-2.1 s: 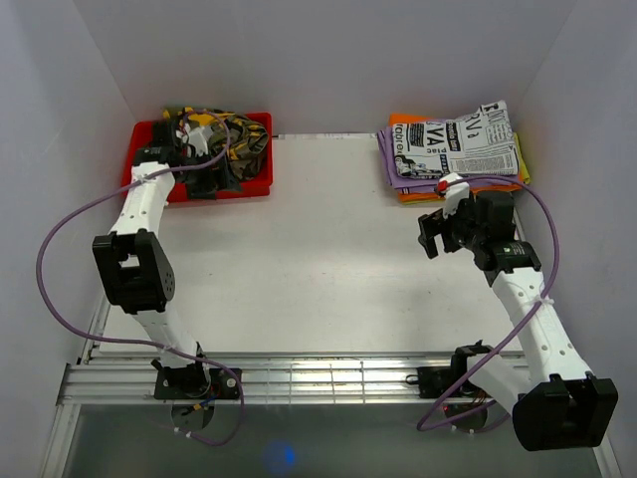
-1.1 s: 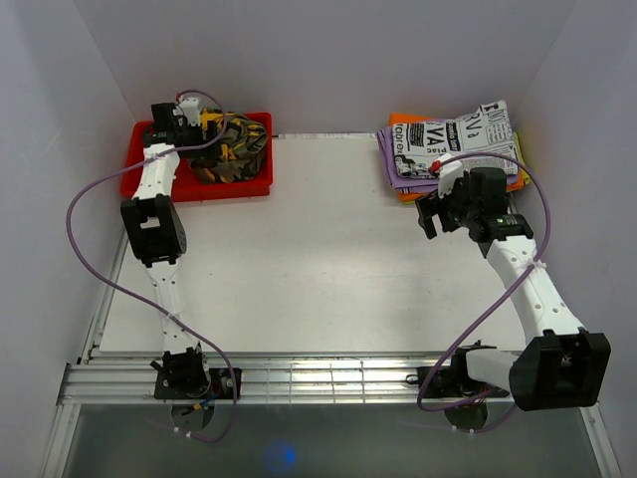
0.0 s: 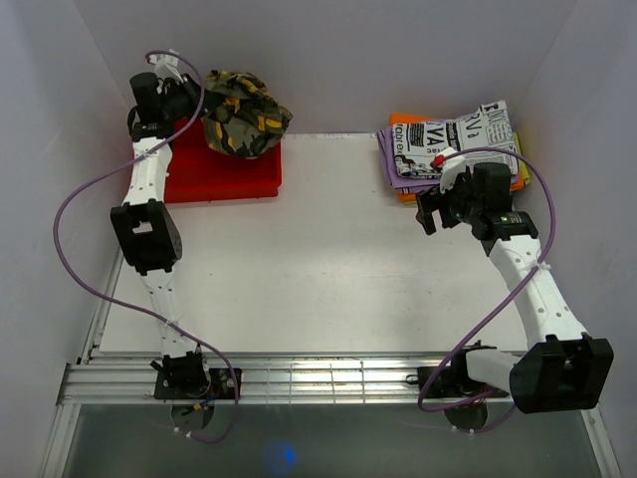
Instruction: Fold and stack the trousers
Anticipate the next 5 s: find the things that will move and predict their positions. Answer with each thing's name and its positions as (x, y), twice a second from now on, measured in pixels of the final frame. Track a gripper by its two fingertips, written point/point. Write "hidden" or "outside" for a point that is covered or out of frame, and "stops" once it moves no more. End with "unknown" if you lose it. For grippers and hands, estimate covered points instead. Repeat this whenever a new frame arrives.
camouflage trousers: (245, 115) (312, 152) (326, 265) (339, 295) (340, 294) (339, 293) (344, 290) (357, 287) (369, 284) (376, 282) (366, 274)
robot's left gripper: (223, 98)/(223, 98) (268, 125)/(268, 125) (314, 216)/(314, 216) (324, 217)/(325, 217) (324, 215)/(324, 215) (307, 205)/(307, 205) (304, 215)/(307, 207) (271, 225)/(288, 227) (285, 270)/(304, 274) (304, 255)/(314, 277) (346, 314)/(341, 341)
robot's right gripper: (418, 216)/(446, 200) (411, 211)/(439, 196) (409, 225)/(432, 205) (367, 268)/(383, 242) (343, 253)/(360, 230) (328, 248)/(342, 223) (343, 207)/(343, 206) (422, 180)/(422, 179) (442, 207)/(442, 206) (447, 204)/(448, 204) (447, 201)/(448, 201)

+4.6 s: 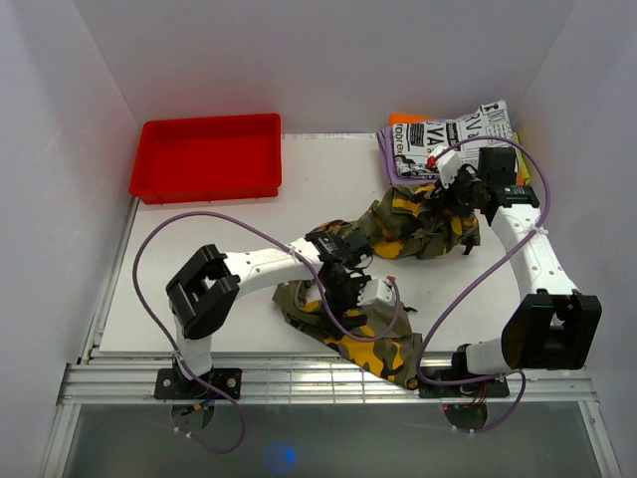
camouflage trousers: (376, 282) (364, 271) (346, 264) (341, 268) (336, 271) (336, 271) (335, 267) (332, 256) (340, 253) (360, 261) (363, 262)
robot's left gripper: (345, 313)/(340, 339) (292, 320)/(292, 321) (221, 225)/(224, 248) (203, 220)/(219, 227) (200, 199)/(221, 197) (213, 223)/(230, 231) (239, 279)/(253, 285) (191, 228)/(191, 228) (177, 229)/(196, 232) (191, 213)/(207, 219) (211, 250)/(226, 254)
robot's right gripper: (447, 201)/(447, 201) (464, 214)/(465, 213) (476, 230)/(477, 230) (486, 249)/(486, 248) (484, 261)/(484, 260) (484, 260)/(484, 259) (485, 255)/(486, 254) (486, 247)/(486, 246) (502, 283)/(512, 254) (539, 259)/(552, 226) (464, 265)/(475, 239)

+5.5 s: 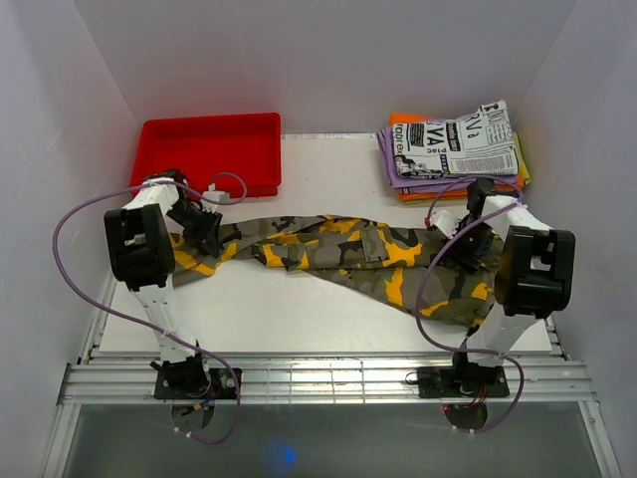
camouflage trousers: (363, 262) (354, 246) (353, 246) (353, 246) (346, 251) (341, 264) (339, 268) (338, 271) (312, 273) stops
robot's left gripper: (212, 254)/(218, 256) (202, 262)/(204, 262) (198, 259)/(206, 260) (194, 252)/(206, 253) (213, 227)/(224, 232) (293, 186)/(303, 200) (402, 232)/(398, 260) (433, 235)/(428, 264) (392, 280)/(392, 280) (356, 303)/(356, 303) (355, 286)/(355, 286)
robot's right gripper: (470, 272)/(478, 255) (460, 214)/(469, 194) (473, 191)/(489, 177) (465, 207)/(485, 199) (469, 200)/(469, 200) (463, 238)/(463, 238) (454, 273)/(454, 273) (448, 275)/(448, 274) (455, 263)/(466, 236) (455, 252)/(474, 231) (424, 258)/(436, 246)

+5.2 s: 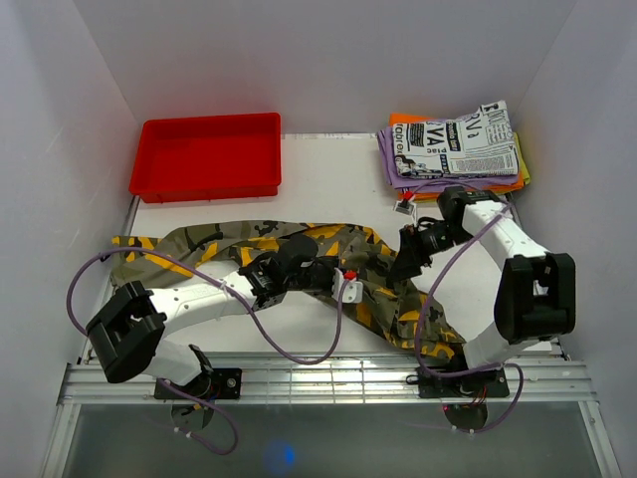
camouflage trousers: (308, 273) (308, 273) (308, 273) (325, 271) (356, 269) (363, 266) (363, 266) (363, 267) (357, 279) (358, 276) (360, 270)
robot's left gripper: (352, 275)/(352, 275) (353, 263)/(353, 263) (360, 253)/(360, 253) (356, 239)/(360, 261) (263, 206)/(281, 220) (180, 250)/(200, 256) (173, 280)/(190, 294) (182, 279)/(182, 279) (153, 226)/(153, 226) (177, 210)/(182, 211) (158, 240)/(176, 251)
robot's right gripper: (385, 280)/(390, 274) (380, 285)/(382, 277) (383, 284)/(390, 275) (411, 237)/(411, 236) (480, 245)/(481, 244) (489, 227)/(511, 206) (437, 287)/(442, 264) (441, 329)/(442, 312) (471, 326)/(471, 325) (473, 321)/(473, 318) (469, 307)/(469, 303)

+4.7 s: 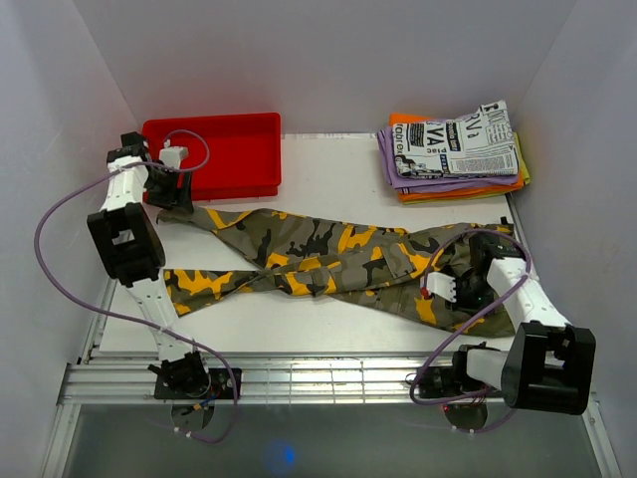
robot's left gripper: (172, 209)/(192, 211) (167, 274)/(181, 288) (184, 308)/(196, 322) (194, 265)/(194, 265) (191, 250)/(201, 257) (186, 291)/(199, 303) (202, 289)/(202, 289) (210, 228)/(210, 228) (210, 184)/(210, 184) (218, 240)/(218, 240) (207, 261)/(207, 261)
robot's right gripper: (474, 316)/(473, 312) (467, 297)/(467, 289) (455, 262)/(460, 245) (456, 256)/(460, 241) (459, 243)/(461, 234) (434, 255)/(436, 246) (423, 264)/(424, 258) (419, 262)/(420, 257) (408, 285)/(408, 282) (427, 318)/(427, 317) (458, 319)/(458, 318)

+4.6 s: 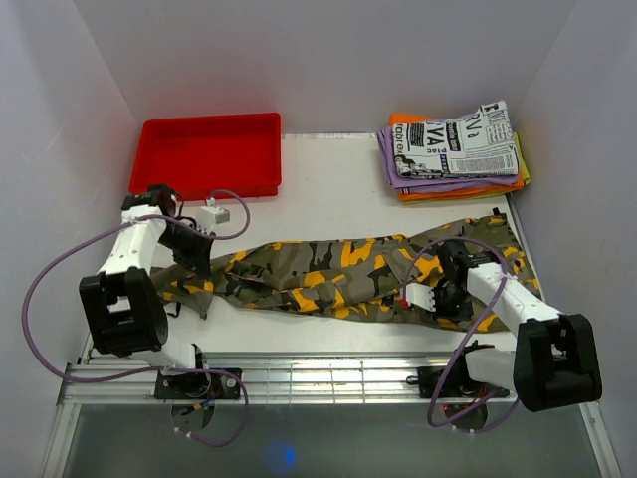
camouflage trousers: (366, 277) (360, 275) (355, 274) (355, 273) (356, 272) (357, 271) (357, 270) (357, 270) (351, 269) (344, 268) (343, 268)
robot's left gripper: (210, 275)/(210, 275) (189, 184)/(189, 184) (179, 219)/(179, 219) (163, 200)/(178, 198) (185, 250)/(199, 254) (181, 284)/(196, 291) (158, 263)/(176, 275) (149, 288)/(164, 298) (152, 277)/(152, 277) (129, 217)/(141, 220) (145, 242)/(157, 244)
robot's right gripper: (455, 321)/(455, 320) (466, 315)/(466, 315) (463, 303)/(463, 302) (442, 252)/(444, 249) (427, 236)/(433, 229) (430, 231)/(436, 226) (429, 220)/(439, 211) (419, 261)/(424, 252) (429, 299)/(433, 293) (447, 303)/(450, 295) (448, 279)/(451, 272)

